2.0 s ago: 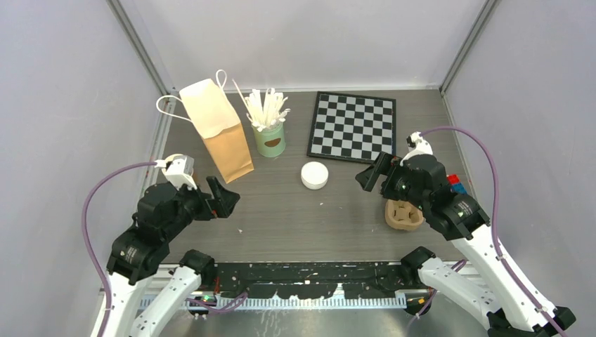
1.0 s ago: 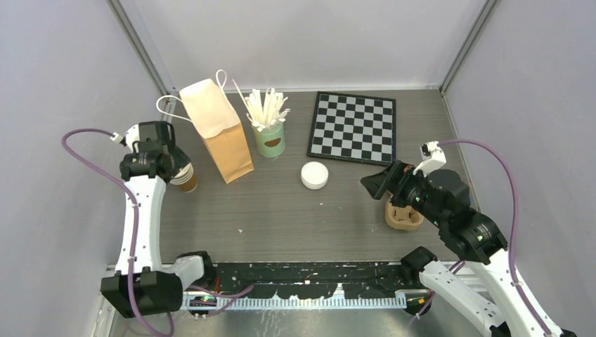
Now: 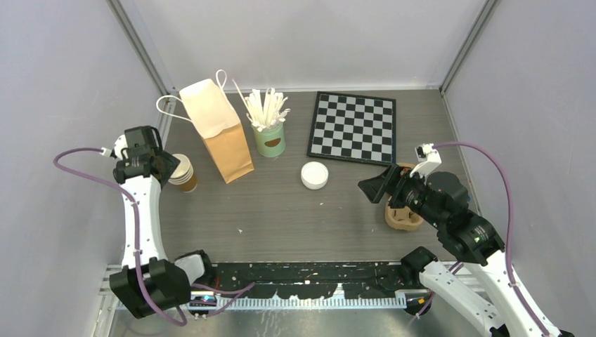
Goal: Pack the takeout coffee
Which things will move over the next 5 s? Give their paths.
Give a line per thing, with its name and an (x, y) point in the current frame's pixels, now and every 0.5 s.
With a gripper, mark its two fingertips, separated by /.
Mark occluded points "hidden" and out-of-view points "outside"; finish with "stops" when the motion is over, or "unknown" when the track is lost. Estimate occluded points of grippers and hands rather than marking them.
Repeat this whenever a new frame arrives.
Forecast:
brown paper cup: (183, 171) (183, 171) (183, 171) (182, 170) (179, 163) (170, 157) (174, 143) (213, 157) (244, 185) (271, 201) (293, 210)
robot's left gripper: (161, 184)/(172, 168) (164, 183)/(169, 172) (167, 183)/(170, 178) (168, 180)/(169, 180) (167, 170)/(167, 170) (154, 167)/(155, 166) (160, 152)/(160, 151) (202, 167)/(202, 167) (228, 192)/(228, 192) (265, 207)/(266, 206) (278, 206)/(280, 206)

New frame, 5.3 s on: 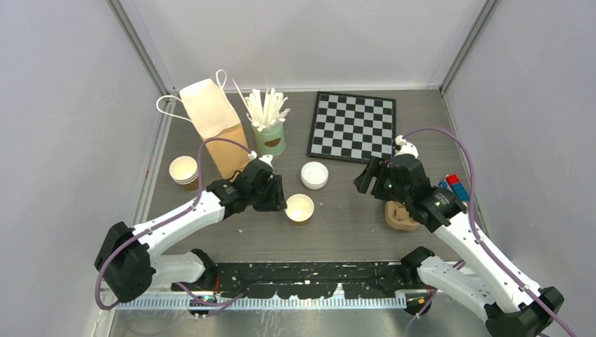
robot's left gripper: (275, 205)/(285, 205) (246, 185)/(273, 191) (234, 197)/(260, 205) (231, 196)/(257, 204) (230, 196)/(256, 204) (230, 196)/(256, 204) (230, 196)/(256, 203) (233, 192)/(258, 198) (263, 176)/(285, 179) (280, 169)/(295, 171) (291, 166)/(302, 168)
robot's right gripper: (355, 182)/(376, 187) (341, 170)/(350, 172) (328, 166)/(334, 166) (325, 165)/(330, 165) (328, 168)/(328, 168) (328, 165)/(328, 165) (329, 166)/(330, 165) (327, 165)/(327, 165) (325, 168)/(326, 168) (329, 165)/(332, 165) (338, 165)/(341, 165)

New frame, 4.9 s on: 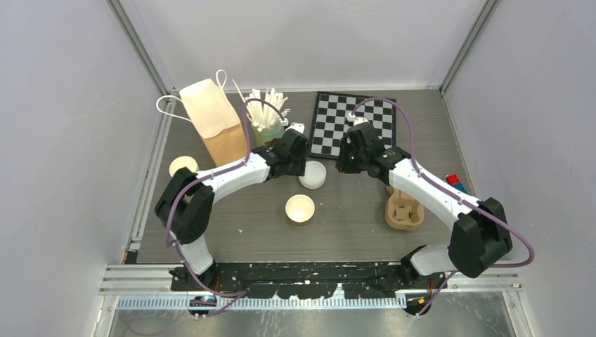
white plastic lid: (313, 173) (313, 171) (314, 170) (311, 167) (306, 163) (297, 180) (291, 192) (292, 197) (297, 195) (301, 184) (301, 190)
robot's left gripper: (290, 167)/(301, 168) (296, 170)/(299, 170) (301, 163)/(302, 163) (298, 162)/(299, 162) (290, 157)/(290, 157) (277, 177)/(277, 177) (279, 183)/(279, 183) (273, 184)/(278, 185) (246, 163)/(269, 169) (248, 190)/(270, 193) (262, 198)/(279, 196)
robot's right gripper: (337, 166)/(340, 166) (340, 164)/(343, 164) (340, 166)/(344, 166) (335, 168)/(343, 167) (322, 178)/(331, 158) (314, 206)/(315, 182) (303, 209)/(300, 190) (294, 204)/(294, 201) (301, 201)/(303, 198) (295, 197)/(299, 195) (300, 195)/(302, 195)

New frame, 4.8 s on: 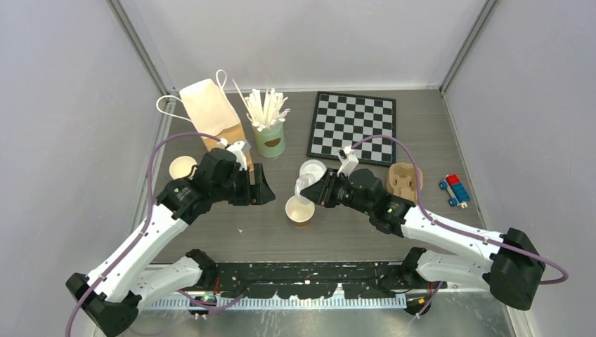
white plastic lid: (303, 189) (297, 192) (298, 197) (297, 204) (299, 207) (299, 206) (297, 200) (306, 186) (311, 180) stops
robot's left gripper: (255, 196)/(274, 196) (273, 192)/(288, 193) (273, 197)/(288, 198) (269, 201)/(283, 199) (271, 203)/(283, 201) (281, 201)/(287, 201) (282, 195)/(283, 195) (292, 185)/(293, 185) (302, 184)/(302, 184) (302, 183)/(302, 182) (279, 184)/(289, 175)
robot's right gripper: (301, 193)/(304, 193) (298, 196)/(300, 196) (296, 201)/(298, 201) (295, 201)/(298, 201) (304, 202)/(308, 202) (316, 199)/(320, 198) (316, 197)/(327, 193) (313, 199)/(324, 171) (305, 196)/(317, 165) (305, 192)/(318, 164) (313, 192)/(327, 167)

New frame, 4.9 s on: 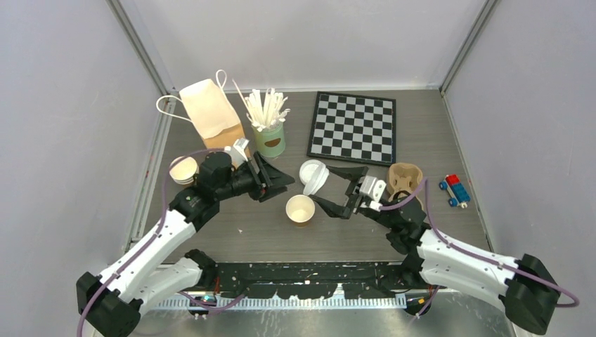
white plastic lid: (316, 181) (318, 174) (311, 204) (305, 207) (302, 208) stops
robot's left gripper: (286, 187)/(293, 178) (245, 187)/(267, 176) (245, 208)/(263, 196) (250, 212)/(265, 200) (248, 212)/(264, 199) (249, 212)/(264, 200) (249, 212)/(264, 200) (249, 212)/(264, 199) (250, 212)/(265, 200) (260, 208)/(274, 198) (273, 211)/(286, 200)
robot's right gripper: (310, 193)/(324, 167) (316, 181)/(336, 171) (301, 206)/(324, 197) (294, 208)/(317, 198) (292, 208)/(314, 198) (291, 211)/(313, 201) (291, 211)/(312, 201) (290, 208)/(313, 197) (289, 207)/(311, 196) (302, 195)/(322, 189) (301, 196)/(321, 191)

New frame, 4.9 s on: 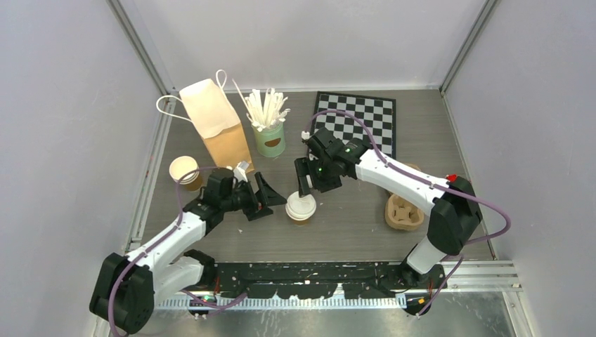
robot's left gripper: (273, 211)/(285, 200) (281, 211)/(292, 201) (283, 211)/(291, 203) (283, 212)/(293, 203) (285, 212)/(293, 205) (284, 211)/(290, 206) (282, 214)/(289, 209) (278, 207)/(288, 202) (279, 208)/(288, 204) (263, 193)/(283, 185) (189, 183)/(212, 163)
robot's right gripper: (301, 195)/(321, 191) (301, 201)/(319, 197) (297, 205)/(315, 201) (296, 205)/(313, 201) (298, 206)/(313, 203) (299, 207)/(313, 205) (299, 208)/(311, 206) (301, 208)/(312, 205) (303, 208)/(315, 205) (302, 200)/(324, 194) (315, 190)/(338, 183)

